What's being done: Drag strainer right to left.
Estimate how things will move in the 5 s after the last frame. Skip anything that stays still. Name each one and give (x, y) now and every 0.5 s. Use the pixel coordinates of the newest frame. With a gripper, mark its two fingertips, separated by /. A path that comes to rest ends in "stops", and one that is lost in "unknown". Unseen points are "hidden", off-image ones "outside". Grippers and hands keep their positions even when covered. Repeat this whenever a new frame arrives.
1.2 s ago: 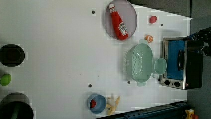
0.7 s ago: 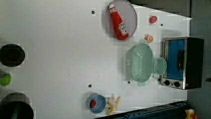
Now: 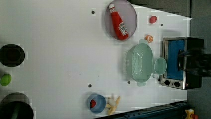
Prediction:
green oval strainer: (140, 63) (140, 64) (140, 65) (140, 67) (137, 65) (131, 62) (122, 63) (114, 62) (106, 62) (97, 61) (90, 62)
black robot gripper: (179, 55)/(180, 69) (165, 57)/(166, 69) (151, 59)/(151, 68) (136, 61)/(137, 68) (133, 61)/(133, 68) (126, 61)/(127, 67) (116, 61)/(117, 67) (108, 59)/(108, 66) (100, 61)/(101, 67) (91, 60)/(92, 67) (83, 61)/(84, 68)

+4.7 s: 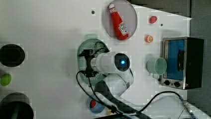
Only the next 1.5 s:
green oval strainer: (93, 61) (87, 63) (86, 62) (85, 62)
black robot gripper: (87, 60)/(87, 66) (80, 62)/(81, 68) (78, 61)/(79, 68) (81, 64)/(83, 74)

